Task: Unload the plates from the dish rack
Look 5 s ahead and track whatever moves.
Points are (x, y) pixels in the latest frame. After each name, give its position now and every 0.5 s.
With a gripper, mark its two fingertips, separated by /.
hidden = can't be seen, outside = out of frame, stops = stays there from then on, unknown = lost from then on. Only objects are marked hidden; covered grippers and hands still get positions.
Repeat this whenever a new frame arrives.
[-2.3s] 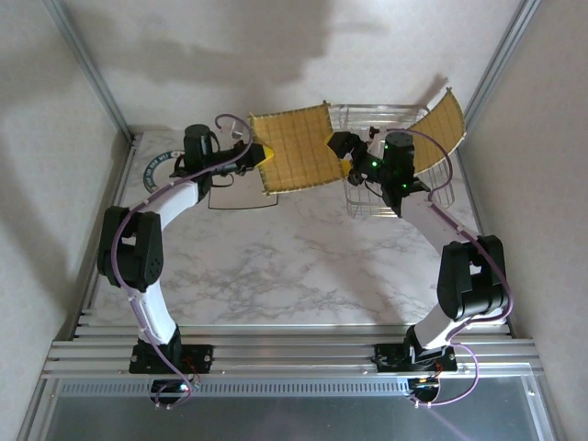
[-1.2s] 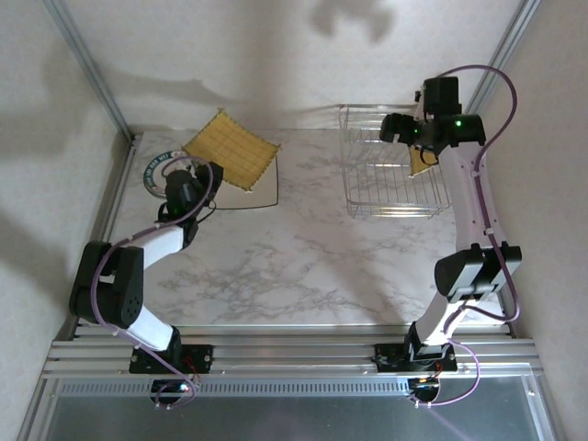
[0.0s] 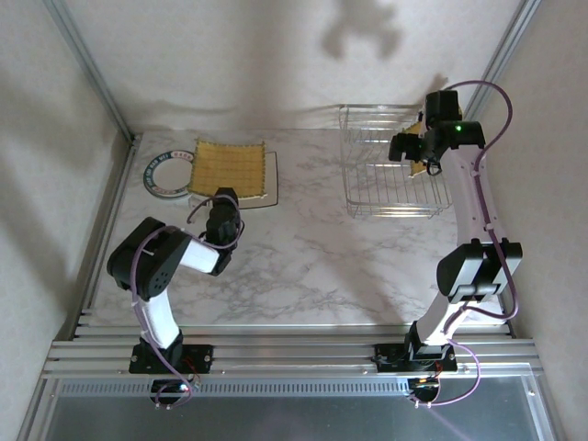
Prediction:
square woven bamboo plate: (228, 170) (237, 172) (240, 171) (240, 175) (241, 176) stops
robot's left gripper: (226, 188)/(226, 187) (234, 190)/(234, 189) (238, 188)/(238, 187) (238, 191)/(238, 190) (238, 193)/(238, 191) (239, 195)/(238, 185) (239, 196)/(240, 176) (242, 200)/(245, 175) (242, 204)/(248, 178) (243, 204)/(253, 179) (246, 206)/(256, 180)

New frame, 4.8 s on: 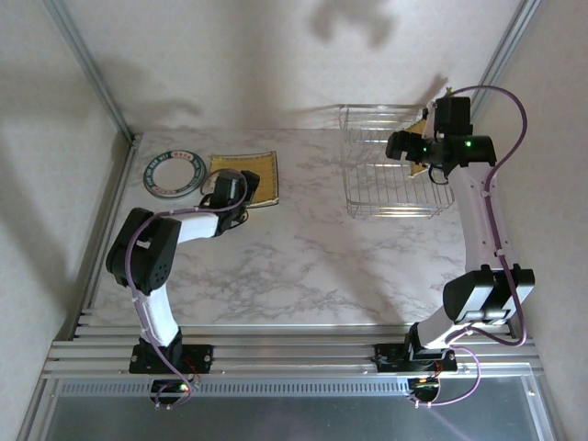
robot's left gripper: (244, 206)/(255, 180) (248, 208)/(258, 181) (247, 215)/(257, 188) (241, 202)/(253, 176) (198, 128)/(231, 119) (199, 156)/(231, 157) (205, 164)/(235, 165) (207, 166)/(237, 167) stops
robot's right gripper: (395, 149)/(430, 156) (395, 148)/(429, 156) (395, 148)/(429, 156) (400, 144)/(435, 153) (448, 126)/(481, 140) (445, 128)/(477, 138) (445, 122)/(473, 131) (447, 120)/(467, 126) (453, 122)/(462, 125) (452, 120)/(455, 121) (452, 123)/(455, 124)

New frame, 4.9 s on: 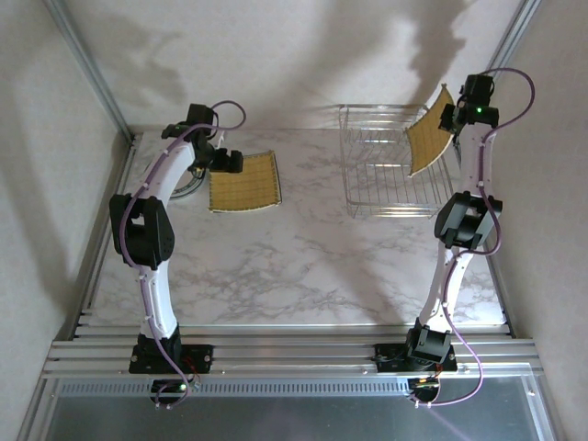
square woven bamboo plate: (430, 132) (440, 129) (451, 126) (437, 133) (409, 145) (382, 150) (354, 154) (330, 157) (317, 158) stops
robot's left gripper: (208, 167)/(237, 168) (212, 171)/(242, 172) (213, 173)/(244, 174) (215, 175)/(246, 176) (215, 176)/(246, 177) (225, 173)/(255, 173) (252, 165)/(274, 163) (280, 161)/(290, 159) (287, 164)/(291, 162) stops
robot's right gripper: (452, 122)/(455, 123) (453, 124)/(457, 125) (469, 117)/(473, 118) (467, 118)/(471, 119) (439, 143)/(443, 145) (389, 170)/(390, 172) (385, 165)/(385, 167) (362, 167)/(362, 169) (351, 165)/(352, 167) (350, 163)/(350, 165) (344, 158)/(348, 171)

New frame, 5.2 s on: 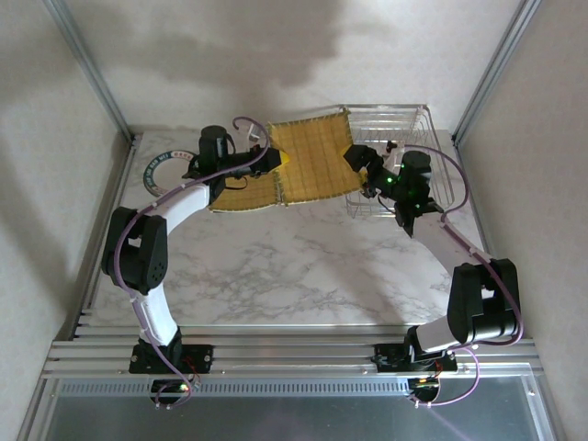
square woven bamboo plate: (314, 158) (298, 153) (282, 148) (260, 153) (237, 161) (228, 166) (241, 168) (238, 172) (240, 175) stops
robot's left gripper: (288, 160)/(289, 159) (284, 160)/(284, 159) (262, 155)/(263, 154) (215, 172)/(216, 171) (206, 180)/(206, 178) (224, 182)/(224, 180) (236, 185)/(236, 183) (234, 188)/(234, 186) (235, 191)/(235, 190) (236, 193)/(236, 192) (235, 200)/(236, 189)
robot's right gripper: (341, 153)/(349, 172) (344, 155)/(354, 175) (375, 140)/(405, 154) (391, 164)/(425, 172) (398, 170)/(433, 177) (399, 174)/(434, 179) stops

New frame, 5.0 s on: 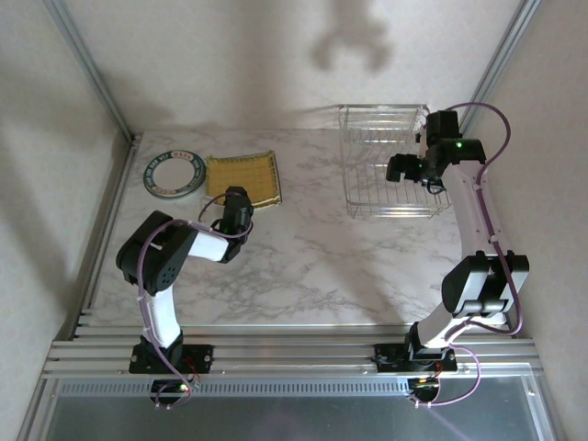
robot's left gripper: (235, 200)/(236, 189) (235, 201)/(237, 176) (237, 207)/(242, 179) (238, 209)/(242, 181) (244, 213)/(249, 185) (242, 208)/(248, 181) (243, 211)/(249, 184) (244, 210)/(250, 183) (243, 214)/(249, 187) (214, 164)/(237, 144) (183, 168)/(217, 166)

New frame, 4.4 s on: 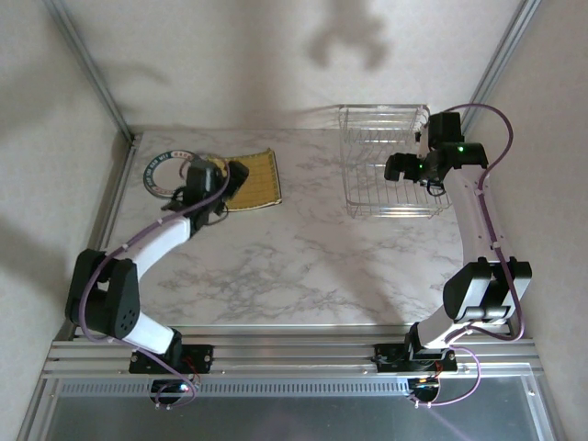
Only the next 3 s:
robot's left gripper: (226, 194)/(242, 170) (185, 158)/(220, 155) (180, 193)/(214, 192) (148, 228)/(181, 216) (141, 230)/(173, 215) (146, 217)/(177, 204) (146, 218)/(177, 205)
robot's right gripper: (393, 173)/(427, 180) (394, 175)/(429, 181) (396, 201)/(432, 205) (391, 225)/(425, 228) (392, 225)/(424, 229) (387, 210)/(418, 213) (386, 211)/(417, 214)

